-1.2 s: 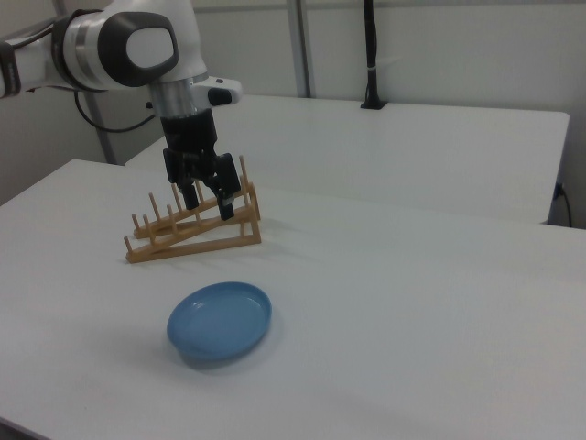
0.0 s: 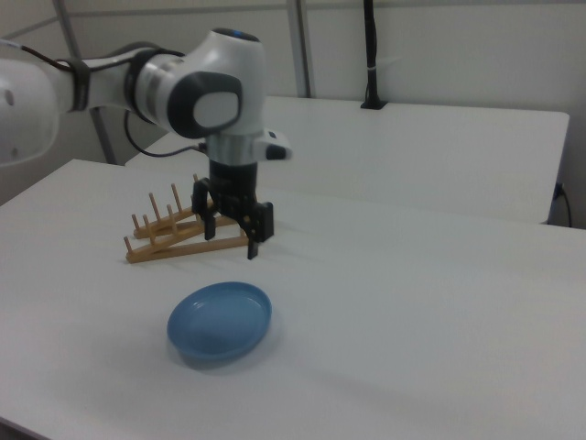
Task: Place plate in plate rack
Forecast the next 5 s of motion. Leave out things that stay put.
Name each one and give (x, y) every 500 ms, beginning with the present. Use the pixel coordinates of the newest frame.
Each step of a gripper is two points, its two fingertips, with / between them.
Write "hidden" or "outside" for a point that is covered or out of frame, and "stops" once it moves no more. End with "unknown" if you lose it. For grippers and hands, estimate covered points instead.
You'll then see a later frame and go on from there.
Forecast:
blue plate: (220, 321) (220, 321) (220, 321) (220, 318) (218, 307) (227, 270) (243, 215) (252, 159) (254, 126) (244, 134) (234, 141)
gripper: (250, 256)/(212, 239) (270, 285)/(233, 271) (287, 312)/(257, 303) (280, 318)/(260, 313) (267, 316)/(260, 315) (269, 294)/(266, 294) (284, 214)/(282, 213) (294, 143)/(292, 143) (275, 101)/(274, 102) (253, 95)/(252, 96) (241, 122)/(240, 123)

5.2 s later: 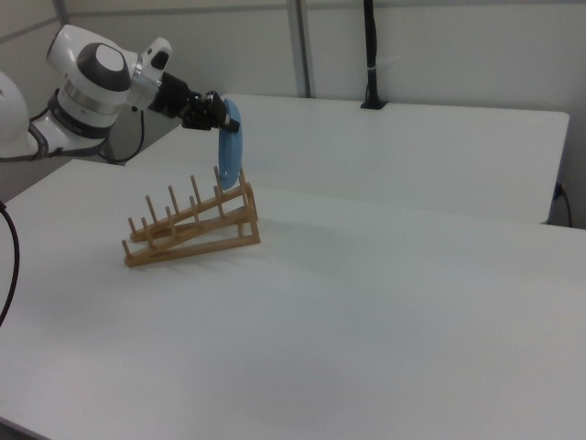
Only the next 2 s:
blue plate: (230, 144) (228, 156) (226, 165) (227, 168) (227, 170)
gripper: (238, 128)/(236, 129) (236, 140)/(234, 141) (240, 140)/(224, 150) (216, 159)/(193, 158) (188, 200)/(160, 190)

